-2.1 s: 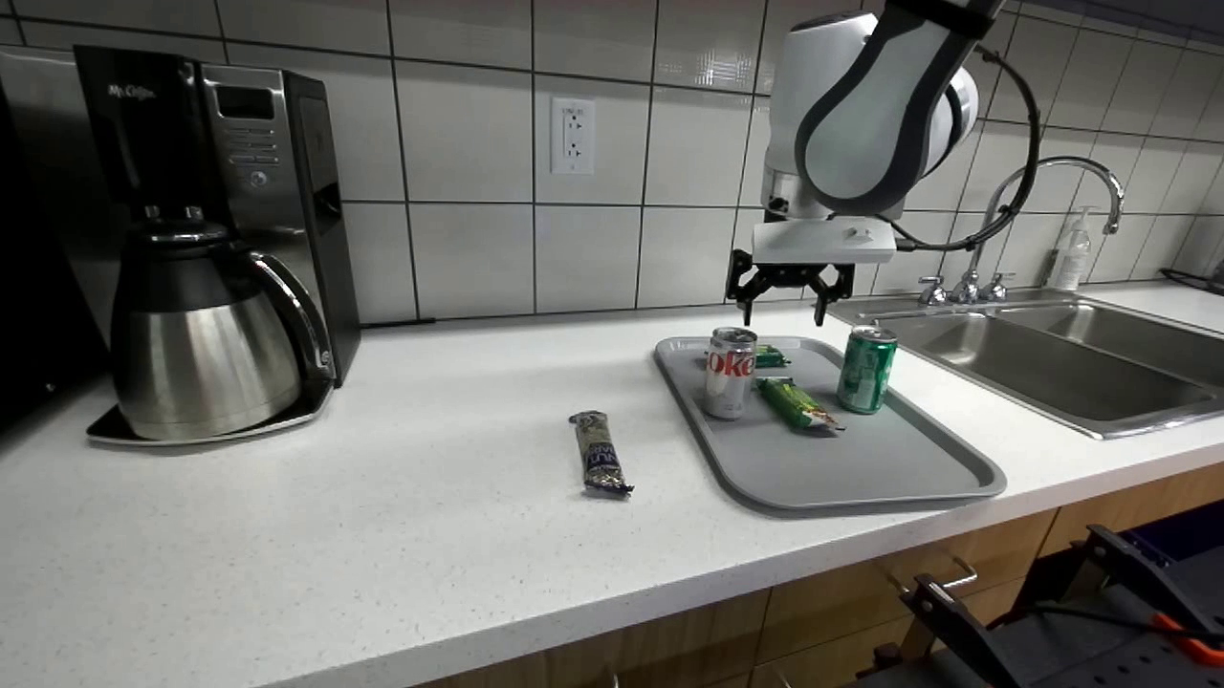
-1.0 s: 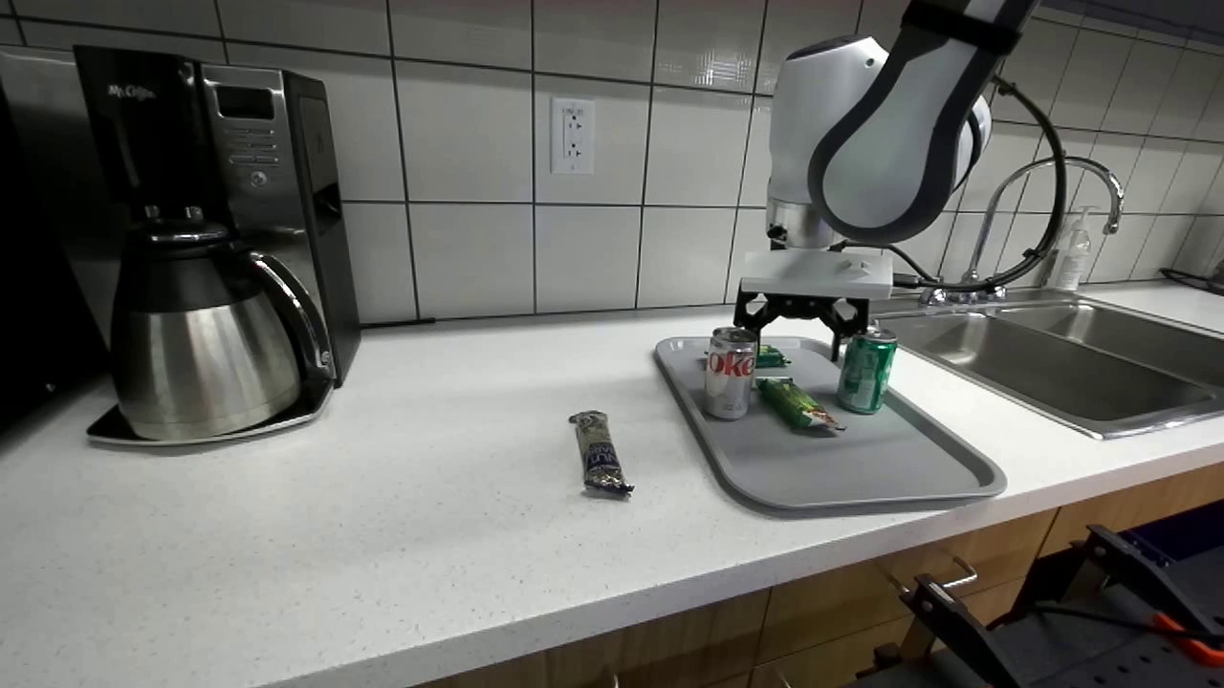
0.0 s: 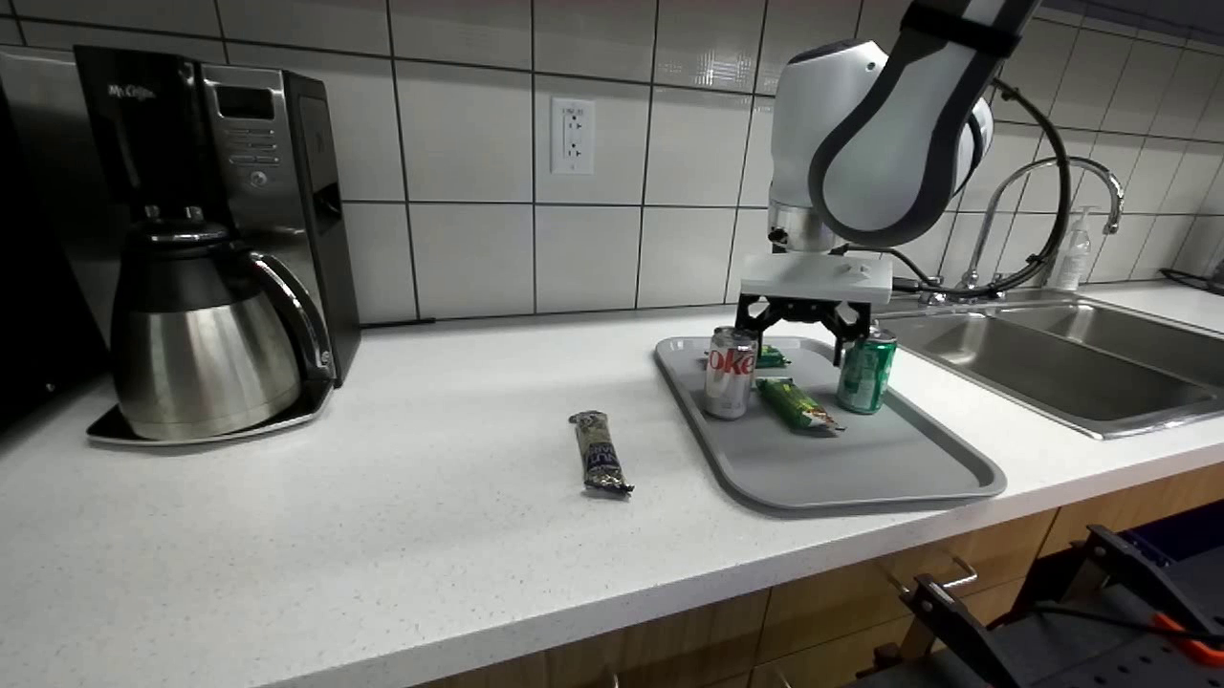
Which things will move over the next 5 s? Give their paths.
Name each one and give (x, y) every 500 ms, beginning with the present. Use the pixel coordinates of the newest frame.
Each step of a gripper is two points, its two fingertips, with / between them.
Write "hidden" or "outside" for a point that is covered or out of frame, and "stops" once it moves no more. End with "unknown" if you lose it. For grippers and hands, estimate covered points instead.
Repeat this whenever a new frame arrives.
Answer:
gripper: (832, 360)/(761, 356) (826, 357)/(756, 351) (831, 356)/(761, 349) (831, 366)/(761, 357) (829, 382)/(760, 370) (827, 392)/(759, 379) (826, 401)/(758, 386) (827, 406)/(761, 390) (805, 407)/(774, 399) (804, 406)/(774, 398) (799, 399)/(770, 390)

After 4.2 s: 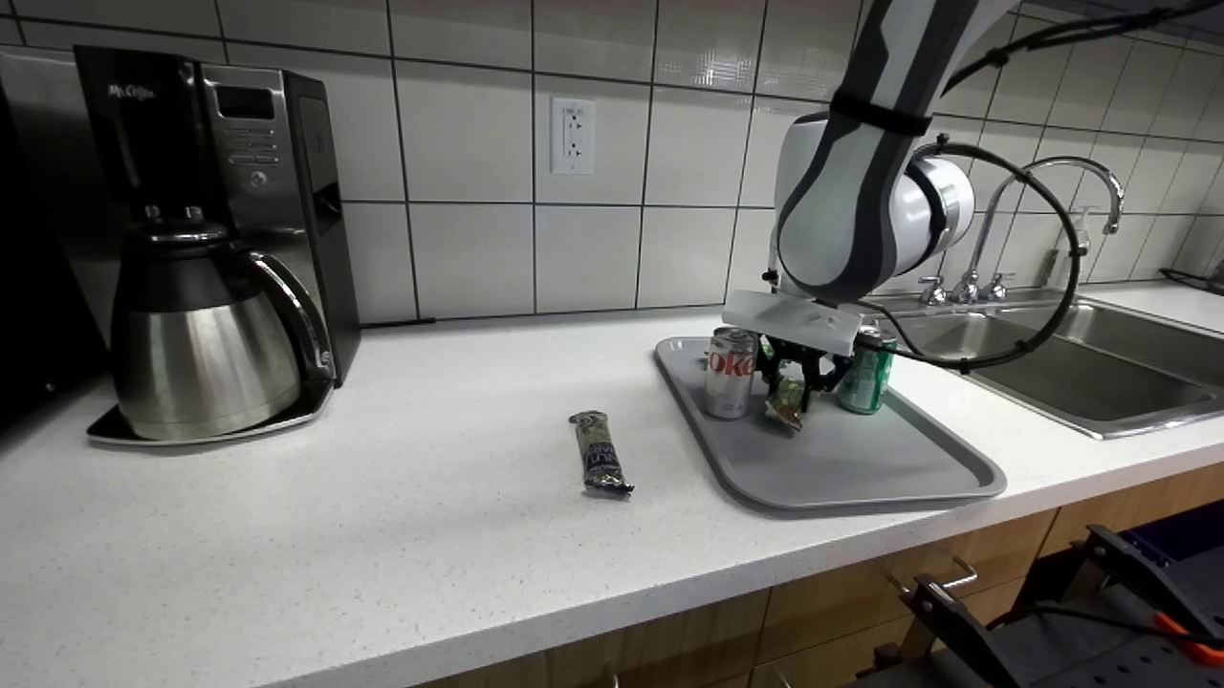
light green snack bar: (788, 401) (785, 392) (783, 383) (780, 373) (776, 353) (771, 335) (765, 318) (768, 307) (778, 300) (795, 294) (818, 294)
gripper: (804, 406)/(774, 399) (803, 405)/(774, 397) (796, 394)/(768, 385) (794, 378)/(766, 370) (788, 358)/(761, 350) (779, 335)/(752, 328) (774, 319)/(747, 312) (778, 312)/(752, 305) (789, 304)/(763, 297) (806, 298)/(781, 290) (829, 297)/(804, 289)

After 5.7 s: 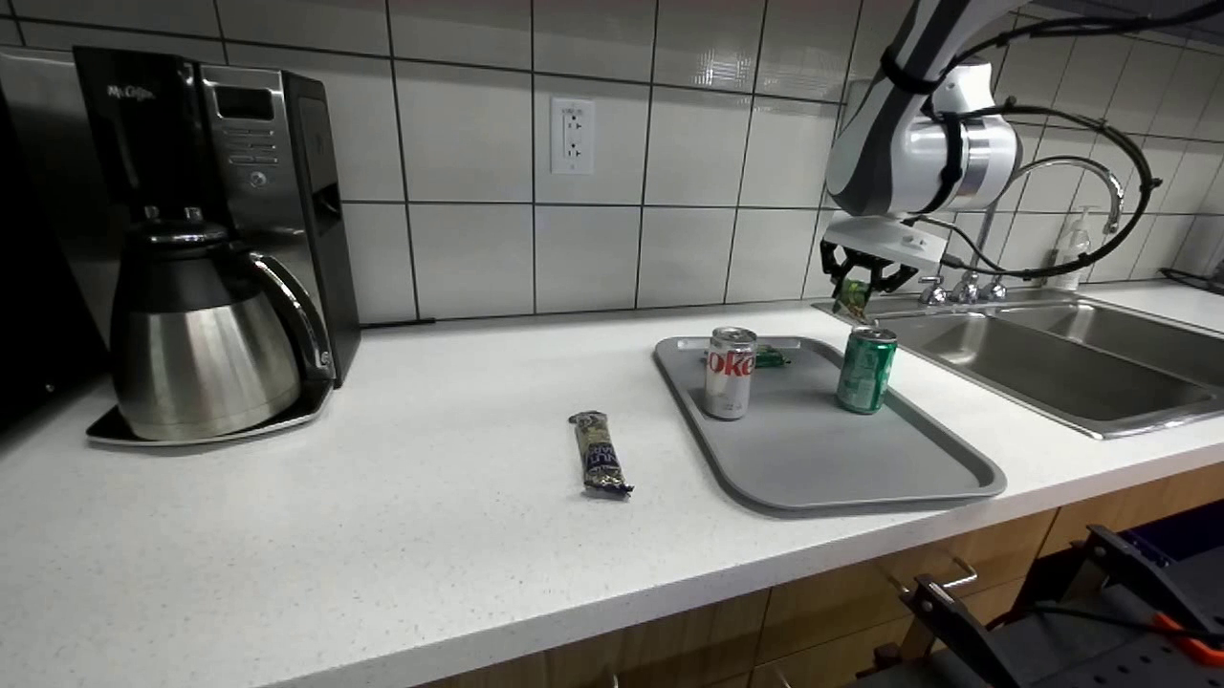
light green snack bar: (851, 300) (861, 313) (871, 326) (881, 337) (890, 344) (900, 351) (902, 357) stops
gripper: (862, 303)/(837, 296) (874, 312)/(848, 306) (883, 326)/(858, 321) (896, 338)/(870, 334) (907, 347)/(881, 342) (914, 352)/(887, 348) (915, 358)/(888, 353) (926, 363)/(880, 355) (929, 349)/(869, 340) (910, 329)/(852, 321) (894, 308)/(837, 301)

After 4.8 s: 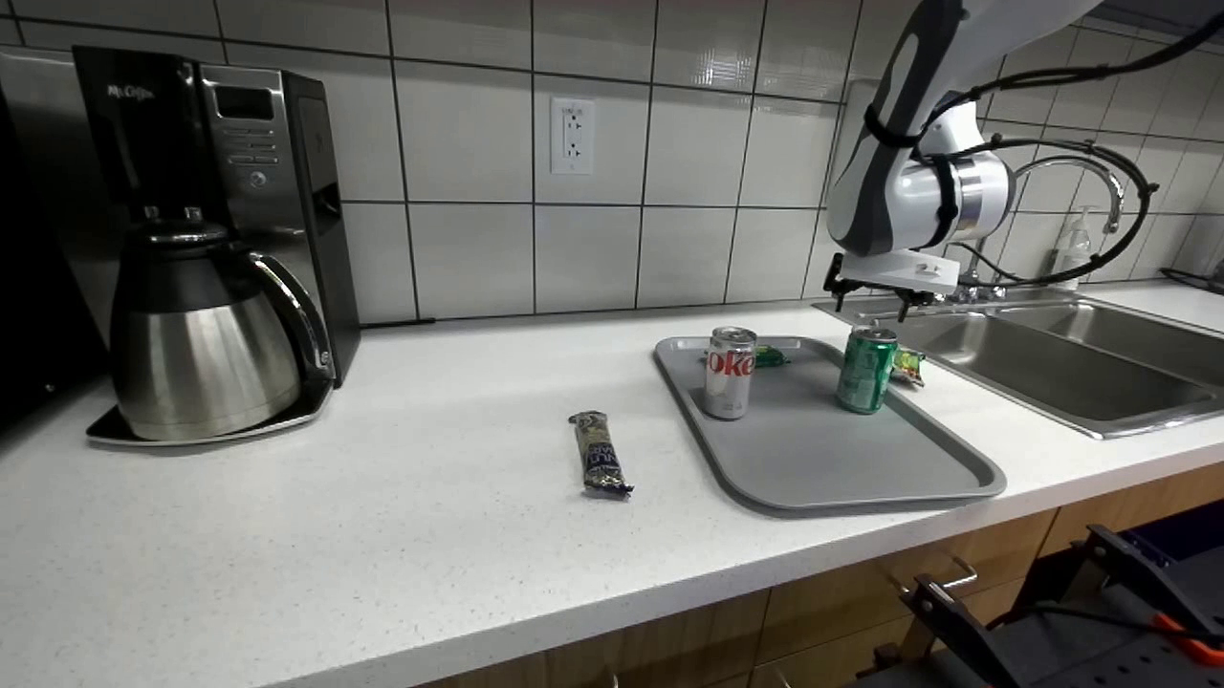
gripper: (899, 317)/(841, 311) (884, 296)/(826, 289) (862, 301)/(805, 291) (852, 307)/(795, 295) (832, 314)/(776, 299) (812, 318)/(758, 301) (795, 323)/(743, 304) (782, 328)/(730, 306) (782, 329)/(731, 306) stops

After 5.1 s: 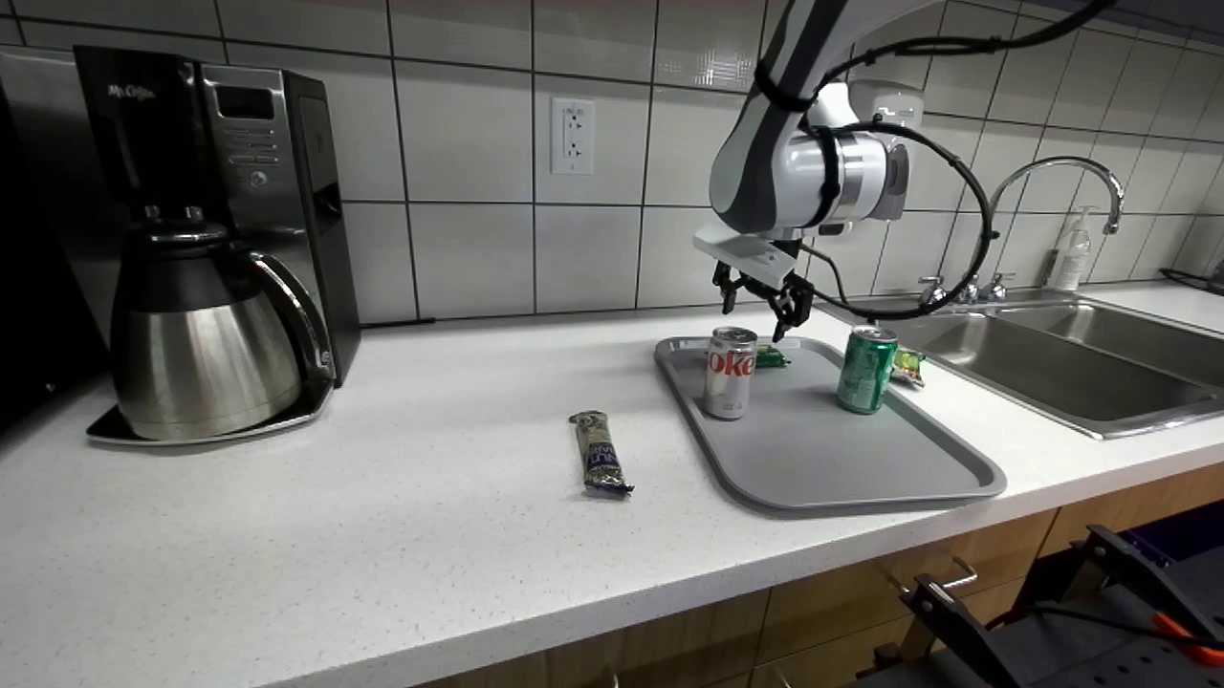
gripper: (777, 338)/(729, 314) (771, 339)/(724, 314) (766, 340)/(719, 315) (769, 342)/(722, 317) (770, 345)/(723, 320) (771, 351)/(724, 326) (768, 358)/(721, 333) (768, 362)/(721, 338) stops

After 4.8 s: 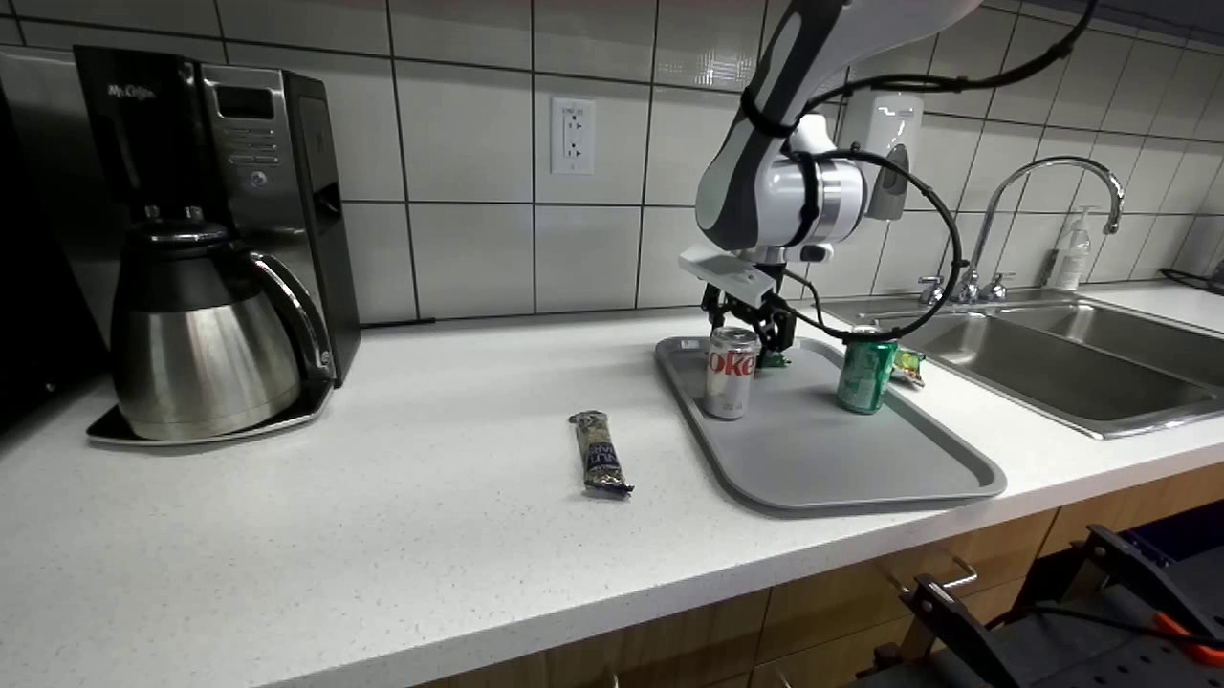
dark green snack bar: (746, 357) (746, 357) (746, 357) (744, 356) (743, 354) (744, 345) (748, 331) (752, 316) (770, 309) (795, 305) (820, 301)
gripper: (762, 365)/(717, 341) (762, 367)/(717, 343) (761, 367)/(716, 343) (755, 367)/(720, 348) (747, 364)/(728, 353) (745, 360)/(727, 350) (745, 343)/(727, 333) (756, 325)/(738, 314) (779, 317)/(761, 306) (803, 310)/(786, 299) (829, 310)/(811, 299)

